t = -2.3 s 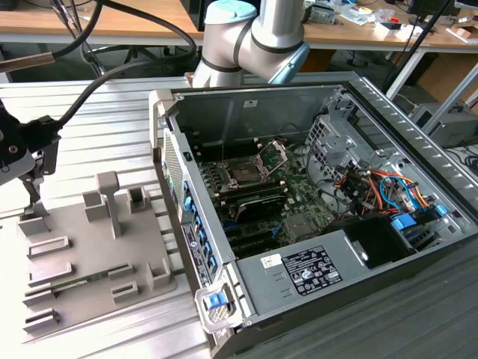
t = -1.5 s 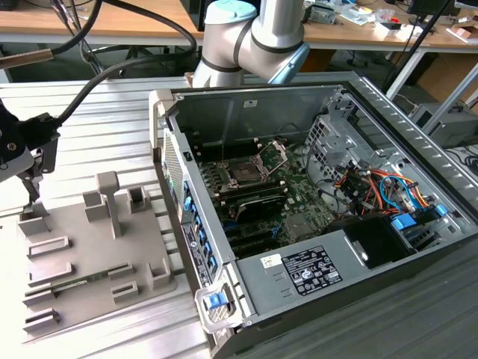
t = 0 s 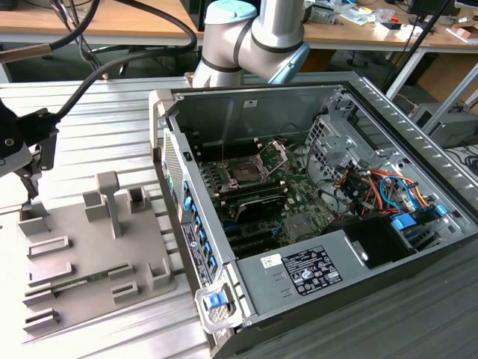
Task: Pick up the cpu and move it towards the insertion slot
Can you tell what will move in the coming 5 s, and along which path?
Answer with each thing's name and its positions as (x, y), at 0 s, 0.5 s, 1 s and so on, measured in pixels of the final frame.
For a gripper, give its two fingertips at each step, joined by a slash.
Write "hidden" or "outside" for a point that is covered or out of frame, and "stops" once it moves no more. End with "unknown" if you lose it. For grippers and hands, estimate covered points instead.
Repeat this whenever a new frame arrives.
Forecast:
square silver CPU: (4, 197) (3, 197) (3, 197) (2, 196) (2, 195) (1, 194) (1, 192) (1, 191) stops
gripper: (29, 190)/outside (29, 189)/outside (28, 189)/outside (28, 188)/outside (28, 188)/outside (27, 187)/outside (27, 186)/outside (25, 184)/outside stops

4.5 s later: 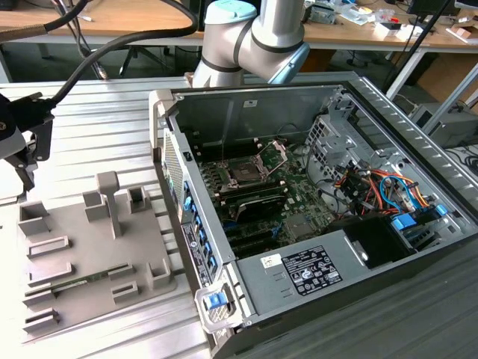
square silver CPU: (0, 189) (0, 188) (0, 187) (0, 186) (0, 185) (0, 184) (0, 181) (0, 179) (0, 177) (0, 175) (0, 173)
gripper: (25, 182)/outside (24, 181)/outside (23, 180)/outside (23, 179)/outside (22, 178)/outside (21, 176)/outside (20, 174)/outside (19, 172)/outside (17, 169)/outside (16, 166)/outside (15, 165)/outside

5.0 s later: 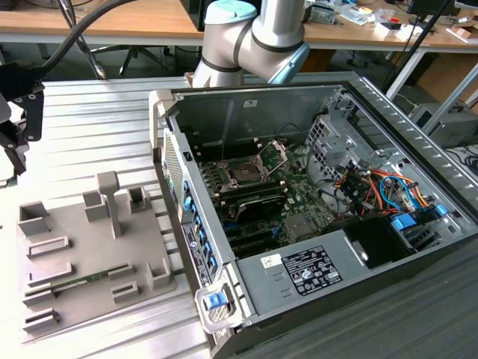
square silver CPU: (0, 173) (0, 172) (0, 172) (3, 171) (5, 171) (8, 170) (12, 169) (17, 168) (21, 168) (26, 167) (33, 166)
gripper: (15, 165)/outside (16, 165)/outside (19, 165)/outside (23, 164)/outside (28, 164)/outside (32, 163)/outside (37, 163)/outside (42, 162)/outside (47, 161)/outside (51, 161)/(1, 170) (56, 160)/(6, 170)

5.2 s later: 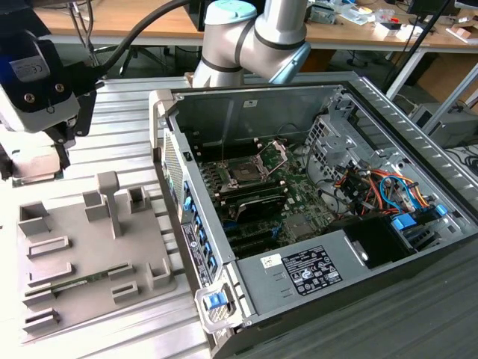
square silver CPU: (35, 166) (40, 165) (45, 164) (51, 164) (57, 163) (63, 162) (68, 161) (74, 160) (81, 159) (86, 159) (91, 158)
gripper: (58, 160)/(9, 169) (64, 159)/(15, 169) (69, 159)/(21, 168) (75, 158)/(27, 167) (80, 157)/(33, 166) (86, 157)/(40, 165) (91, 156)/(45, 165) (96, 155)/(51, 164) (101, 155)/(56, 163) (107, 154)/(63, 162) (112, 153)/(68, 162)

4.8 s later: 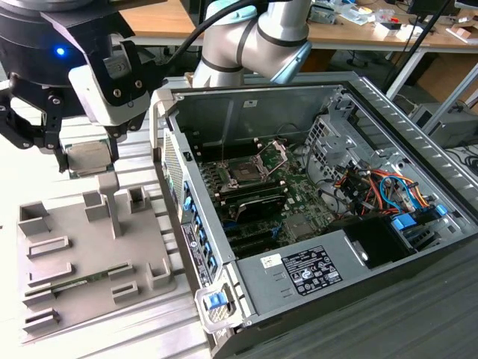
square silver CPU: (89, 159) (94, 158) (98, 157) (103, 157) (109, 156) (114, 155) (119, 154) (124, 154) (128, 153) (133, 152) (139, 152)
gripper: (110, 154)/(66, 162) (114, 153)/(71, 162) (119, 153)/(76, 161) (123, 152)/(81, 160) (128, 151)/(87, 160) (133, 151)/(92, 159) (137, 150)/(97, 158) (143, 150)/(102, 158) (147, 149)/(107, 157) (151, 149)/(112, 156) (156, 148)/(117, 156)

